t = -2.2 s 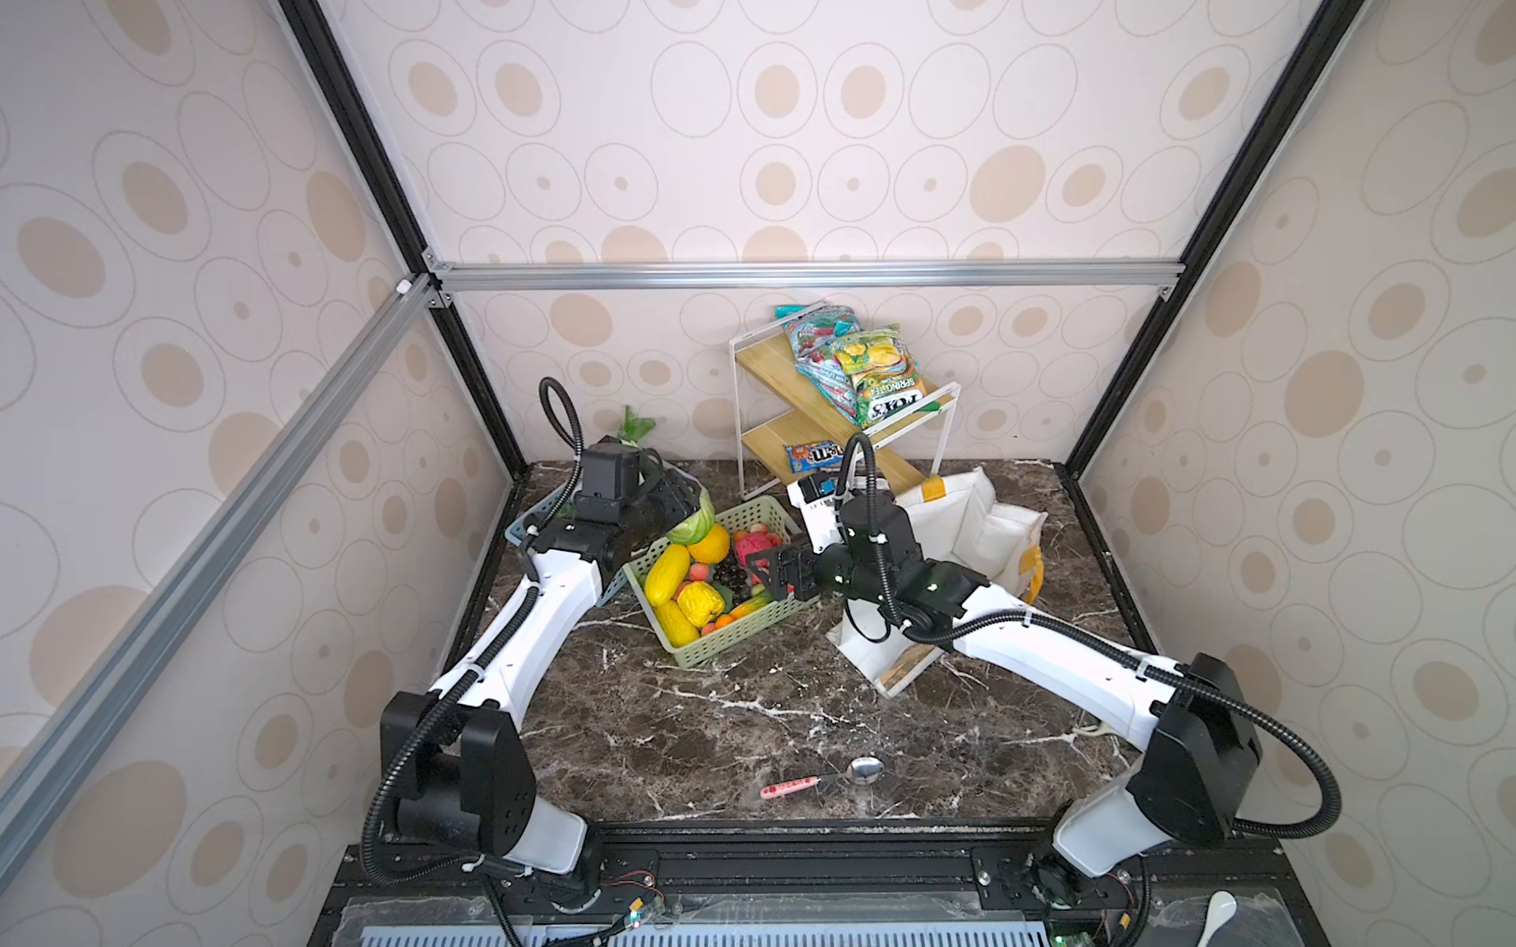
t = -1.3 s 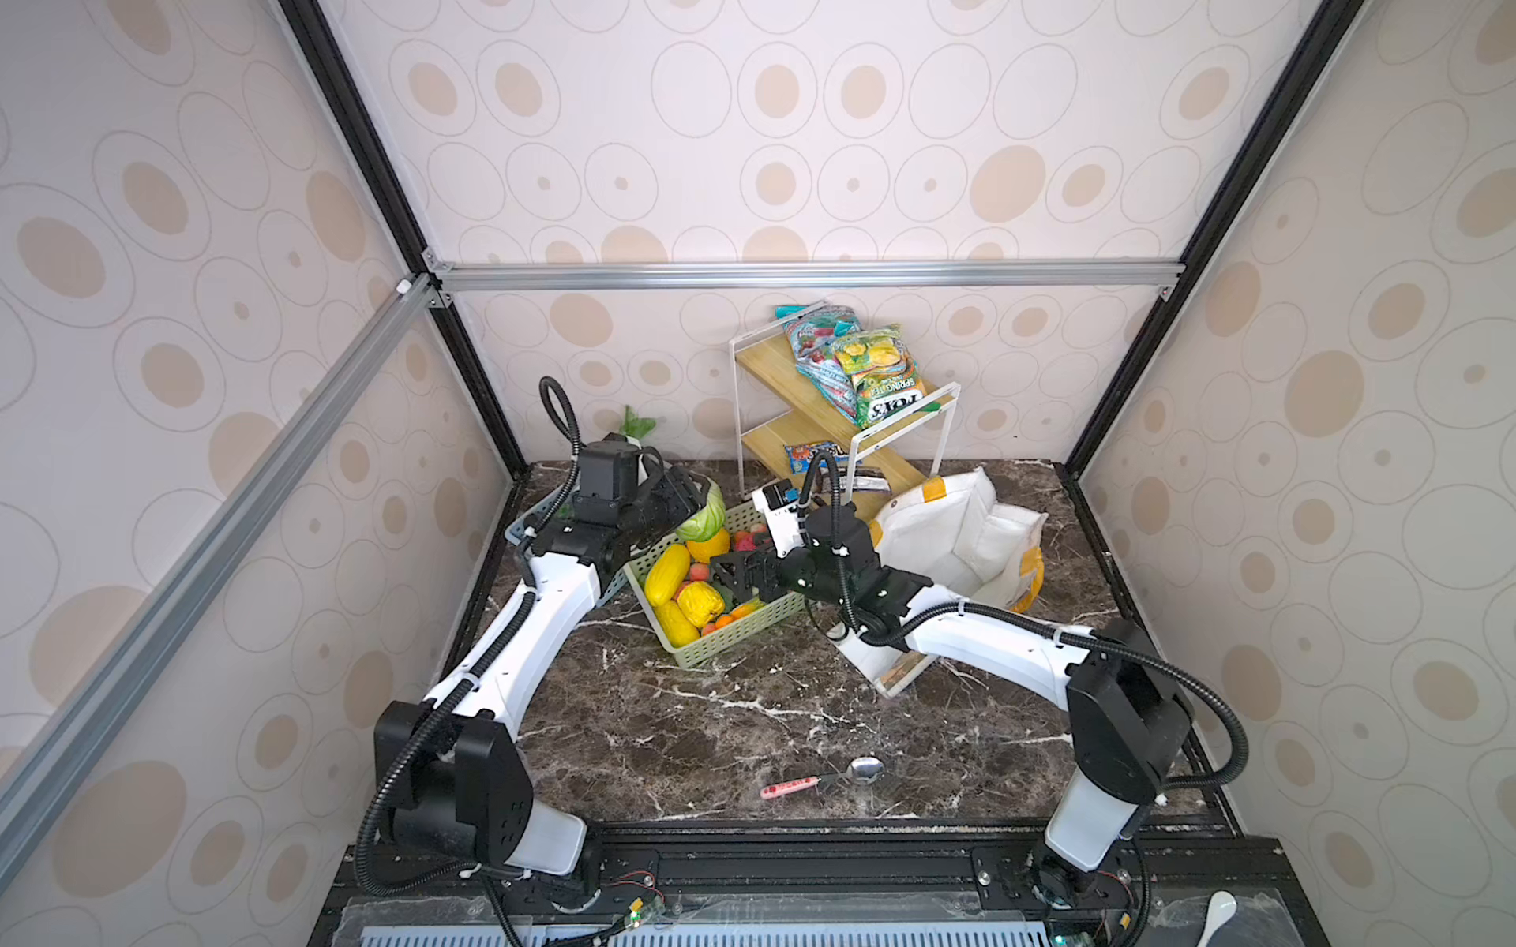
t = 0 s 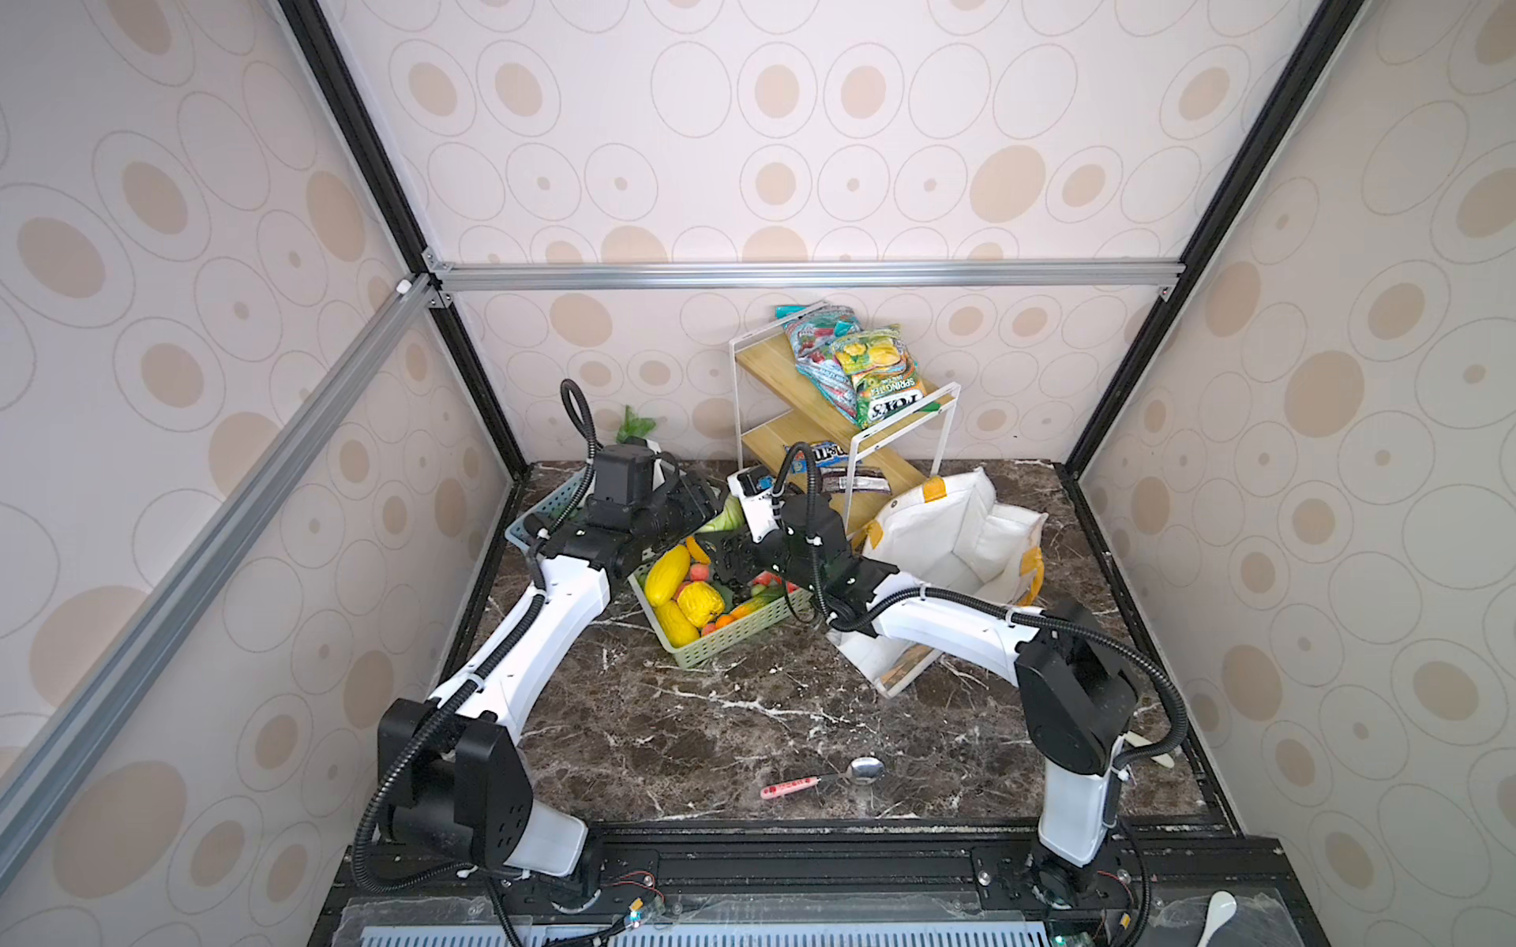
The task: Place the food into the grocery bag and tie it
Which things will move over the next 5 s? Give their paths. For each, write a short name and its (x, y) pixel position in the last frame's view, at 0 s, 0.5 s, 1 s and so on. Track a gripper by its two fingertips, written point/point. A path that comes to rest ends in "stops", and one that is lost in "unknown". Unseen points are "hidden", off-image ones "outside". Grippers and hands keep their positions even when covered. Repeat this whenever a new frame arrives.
green cabbage: (715, 511) (723, 518) (728, 525) (740, 536) (800, 517) (914, 509) (933, 535) hidden hidden hidden (919, 594)
left gripper: (713, 518)/(723, 490) (718, 523)/(730, 497) (710, 526)/(723, 496) (671, 521)/(688, 493) (647, 533)/(666, 504) stops
right gripper: (711, 559)/(701, 528) (713, 561)/(704, 533) (718, 567)/(716, 538) (728, 567)/(737, 539) (787, 546)/(802, 524) (898, 531)/(916, 511) (915, 554)/(932, 533) (908, 567)/(925, 546) (902, 580)/(918, 559) (899, 580)/(910, 556) (899, 576)/(905, 549)

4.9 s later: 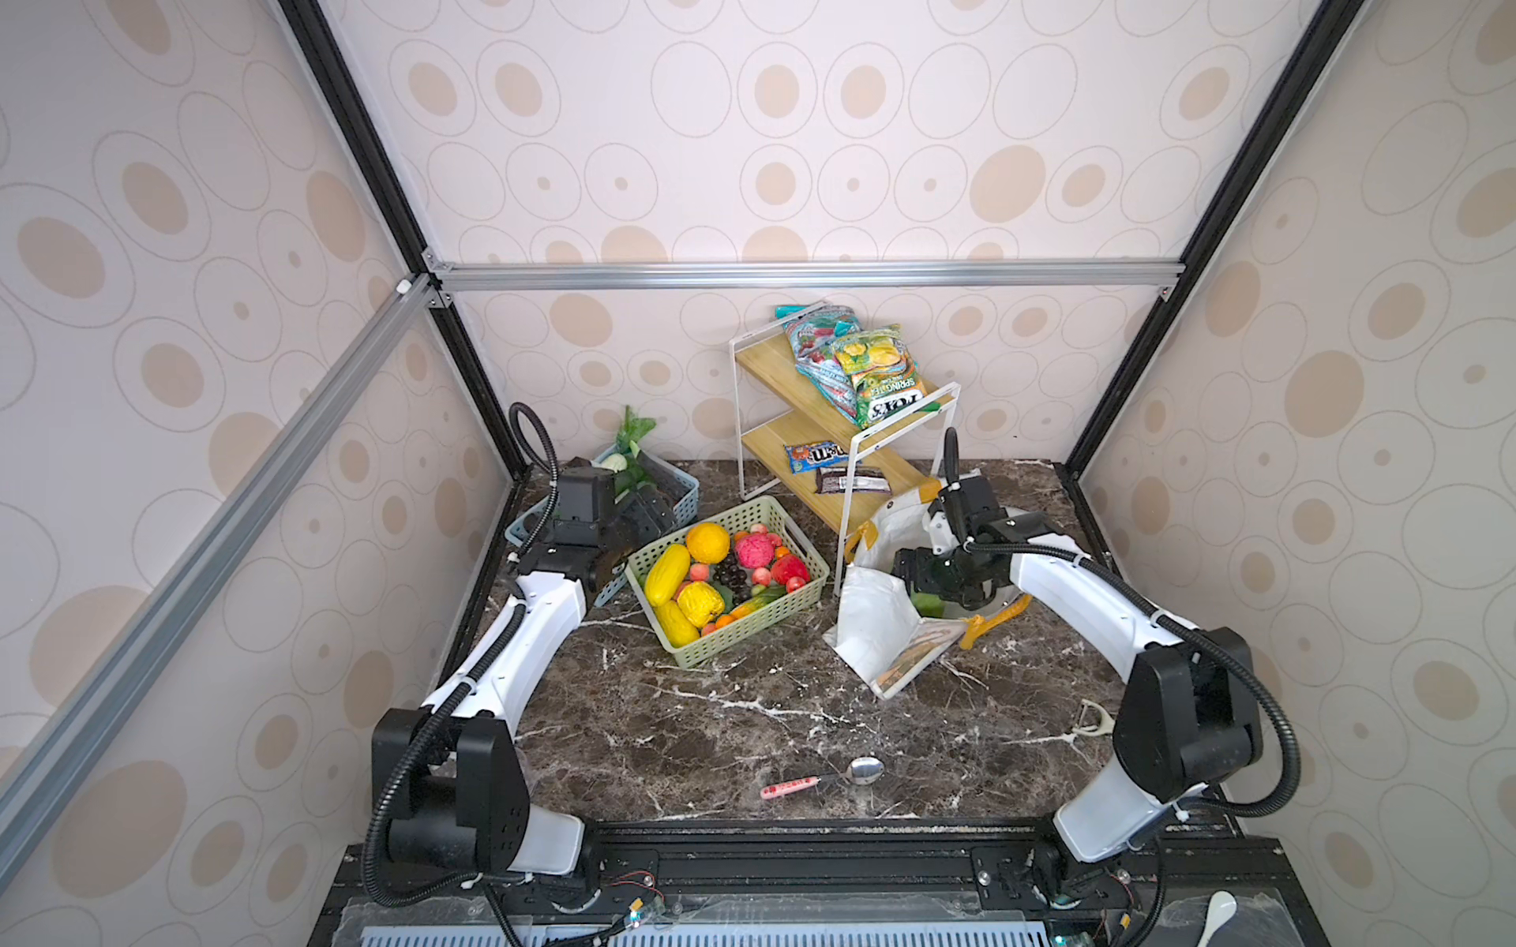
left gripper: (649, 537)/(668, 509) (639, 532)/(660, 506) (629, 527)/(651, 504) (618, 521)/(643, 501) (608, 513)/(637, 502) stops
right gripper: (898, 578)/(902, 552) (905, 568)/(913, 541) (911, 559)/(923, 530) (914, 552)/(928, 521) (902, 554)/(913, 524) (886, 557)/(898, 526) (875, 559)/(887, 528) stops

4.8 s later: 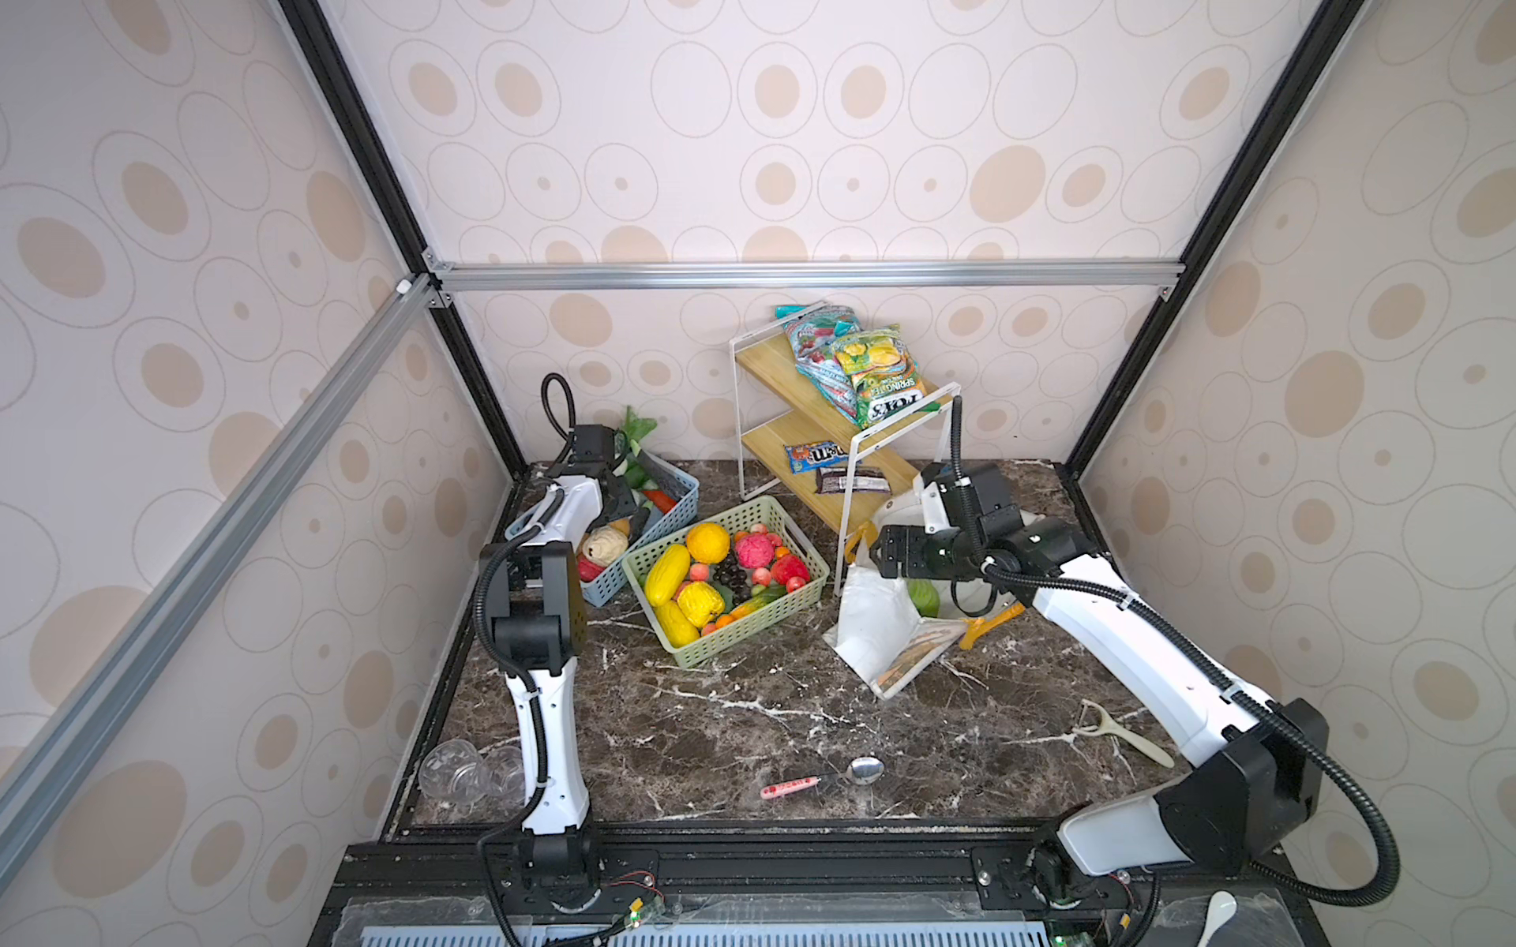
orange-brown potato: (614, 523) (611, 507) (620, 487) (652, 492) (688, 512) (714, 544) (725, 549) stops
round cream vegetable: (604, 547) (614, 540) (640, 521) (651, 514) hidden hidden (651, 514) stops
left gripper: (599, 523)/(632, 514) (599, 507)/(628, 492) (612, 493)/(634, 471) (642, 500)/(660, 476) (676, 518)/(691, 493) (699, 549)/(711, 526) (709, 559)/(723, 535) (710, 559)/(724, 535) (712, 559)/(726, 535) (712, 560)/(727, 533) (704, 563)/(722, 522)
right gripper: (869, 559)/(881, 528) (869, 559)/(881, 528) (853, 561)/(864, 530) (807, 567)/(812, 536) (751, 577)/(746, 545) (722, 585)/(717, 555) (718, 586)/(716, 558) (718, 582)/(718, 556) stops

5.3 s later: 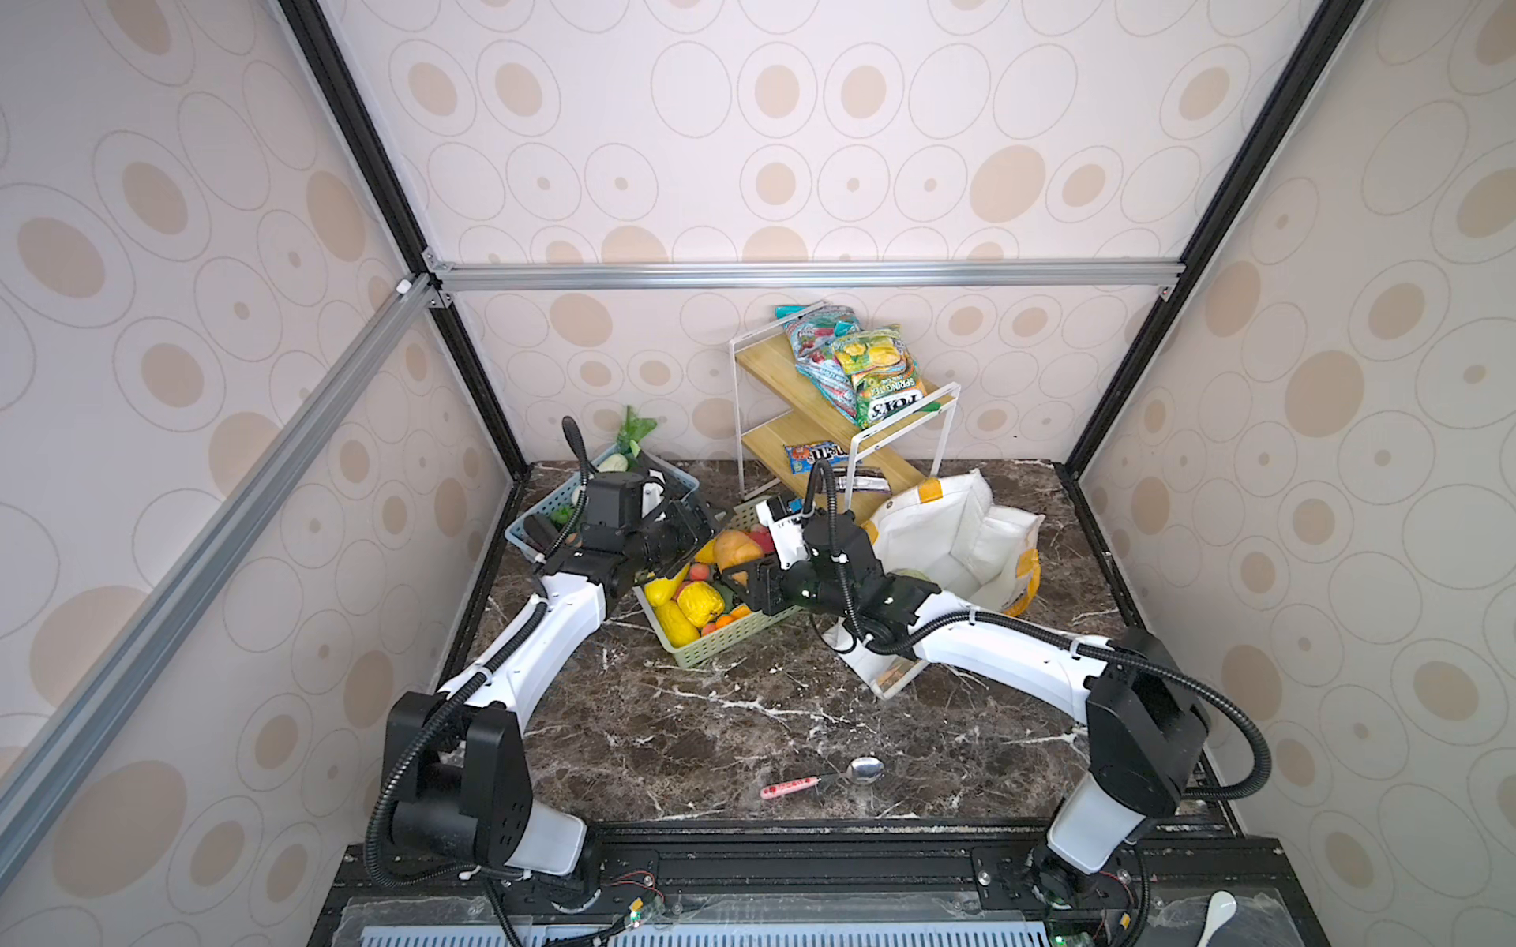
orange-brown potato: (737, 552) (779, 549) (883, 536) (946, 537) (952, 557) (952, 563) hidden (957, 582) stops
left gripper: (694, 556)/(715, 516) (694, 554)/(718, 516) (694, 554)/(718, 516) (694, 554)/(718, 516) (697, 554)/(720, 516) (699, 554)/(723, 516) (699, 554)/(723, 516) (699, 554)/(723, 516) (699, 552)/(723, 514) (699, 541)/(718, 506) (665, 533)/(684, 503)
right gripper: (720, 575)/(730, 554) (764, 571)/(776, 552) (865, 556)/(880, 537) (927, 553)/(943, 533) (935, 566)/(952, 545) (933, 571)/(950, 549) (933, 580)/(950, 559) (927, 578)/(935, 550) (932, 543)/(943, 512) (919, 535)/(933, 505) (853, 561)/(864, 530)

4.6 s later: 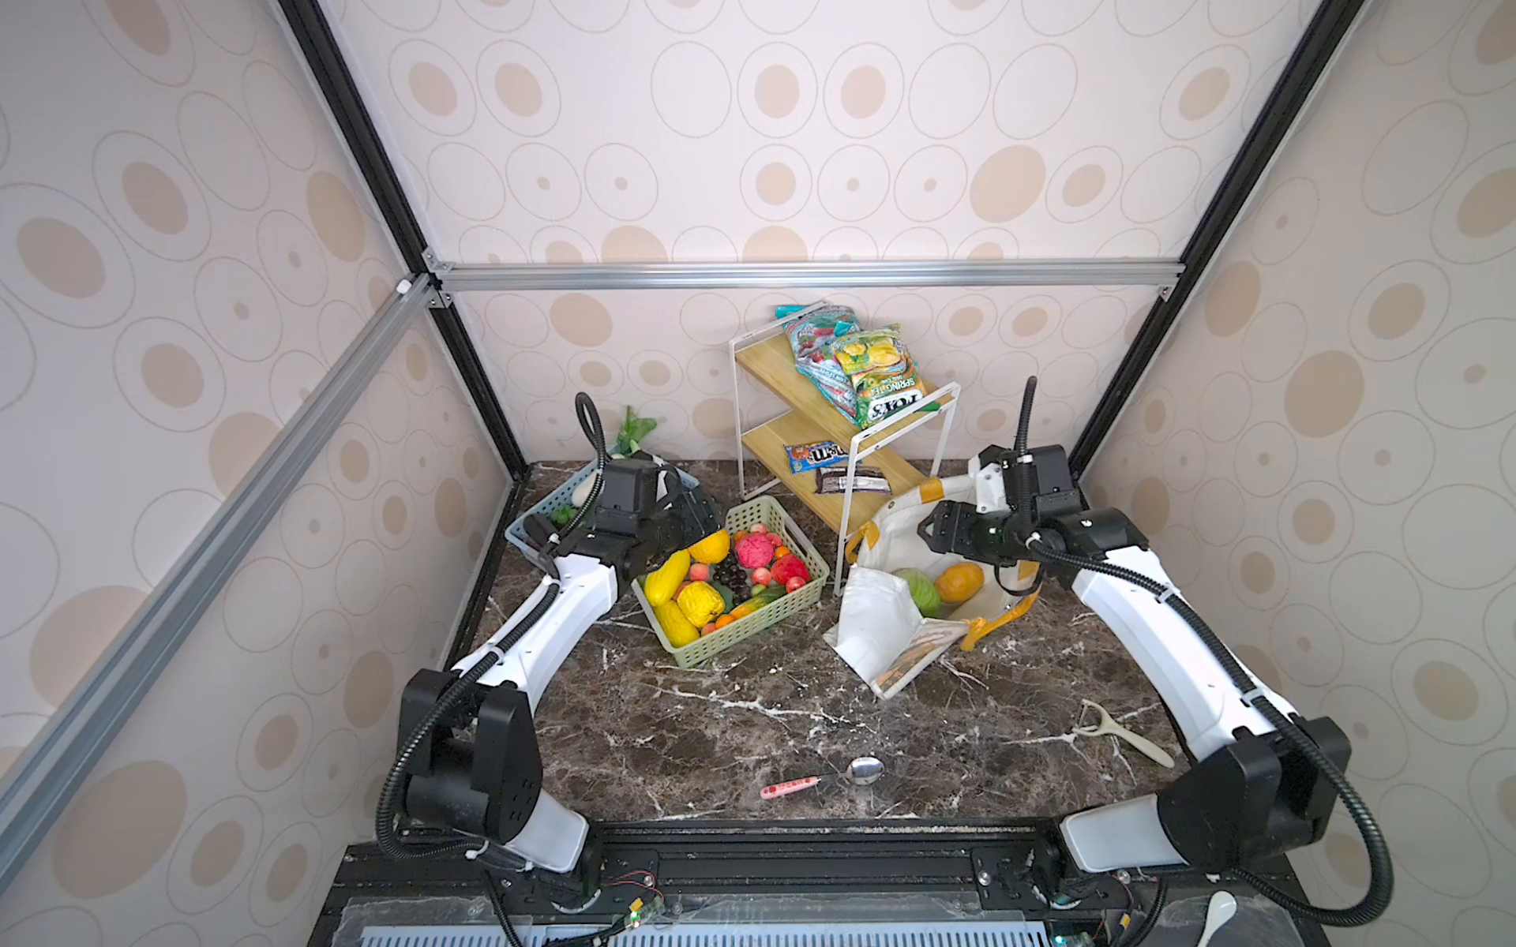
small light green pepper: hidden hidden hidden (566, 561) (566, 561) (568, 559) (578, 551) (588, 546) (592, 545) (603, 541) (616, 537)
left gripper: (699, 540)/(718, 504) (659, 532)/(678, 502) (617, 534)/(638, 510) (574, 539)/(598, 520) (559, 535)/(587, 521) (558, 547)/(584, 534) (566, 546)/(580, 537) (578, 543)/(590, 533) (582, 542)/(594, 533) (593, 539)/(605, 530) (606, 535)/(618, 526)
right gripper: (917, 535)/(931, 504) (844, 565)/(854, 534) (809, 576)/(816, 546) (785, 584)/(788, 553) (782, 585)/(784, 554) (781, 585)/(784, 554) (779, 585)/(781, 554) (777, 585)/(780, 554) (775, 587)/(777, 556) (759, 578)/(760, 547) (739, 566)/(739, 535)

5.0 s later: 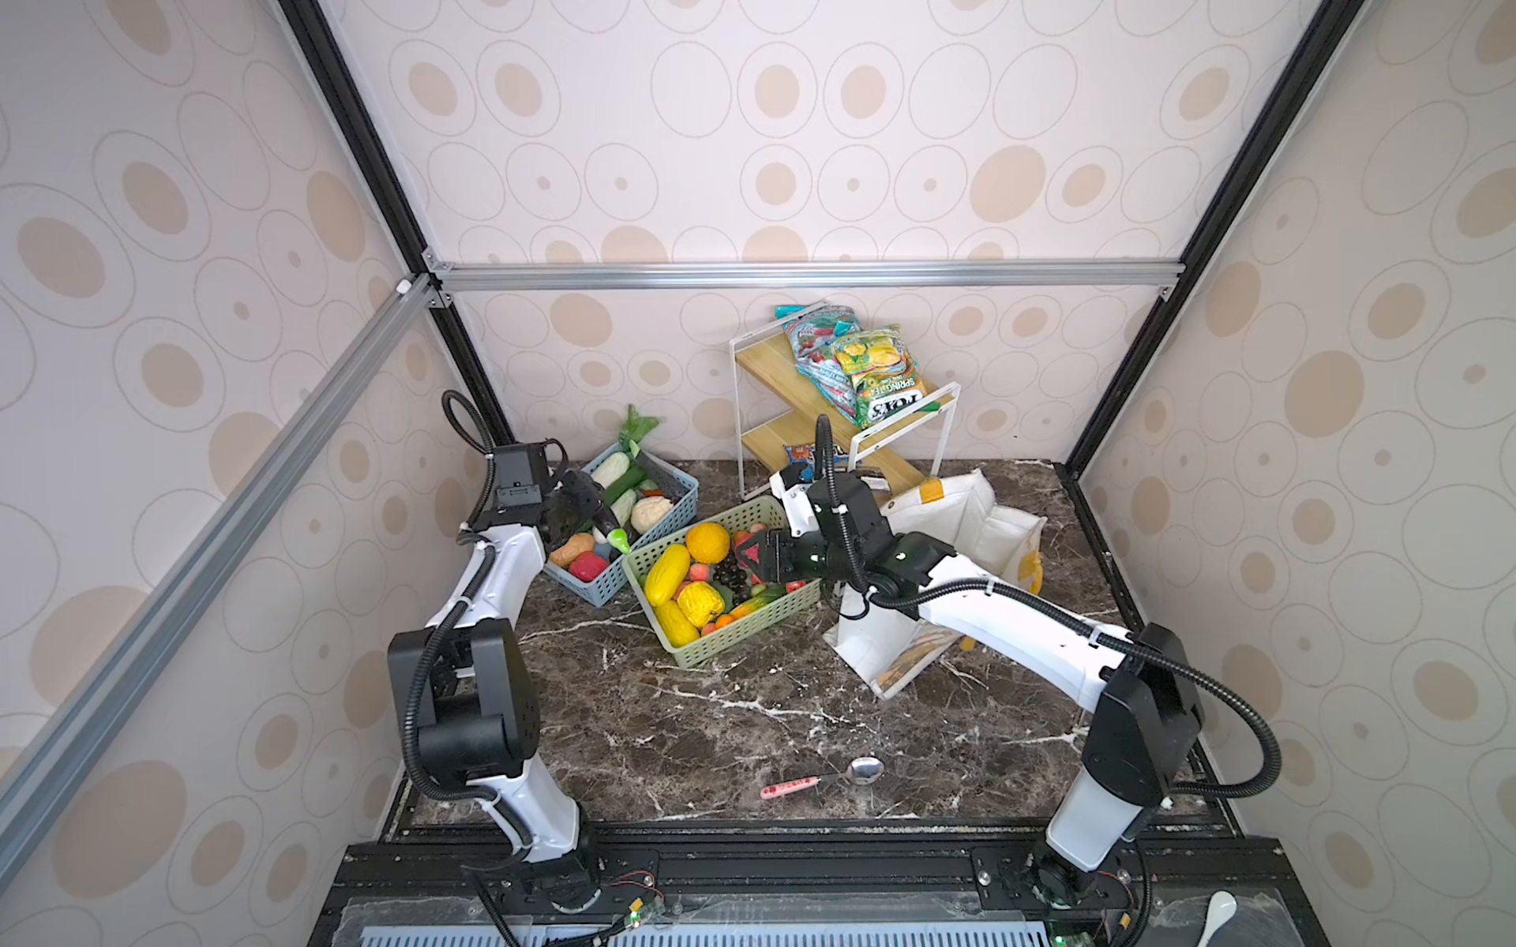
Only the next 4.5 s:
small light green pepper: (616, 537) (649, 549) (647, 563) (644, 565) (644, 561) (647, 559) (647, 559) (649, 553) (653, 540) (670, 540)
left gripper: (606, 535)/(618, 526) (644, 549)/(656, 540) (642, 559)/(656, 554) (637, 558)/(651, 558) (637, 552)/(651, 552) (640, 549)/(654, 549) (640, 549)/(654, 549) (642, 544)/(656, 544) (646, 531)/(660, 530) (663, 533)/(678, 528)
right gripper: (739, 566)/(739, 535) (689, 573)/(687, 547) stops

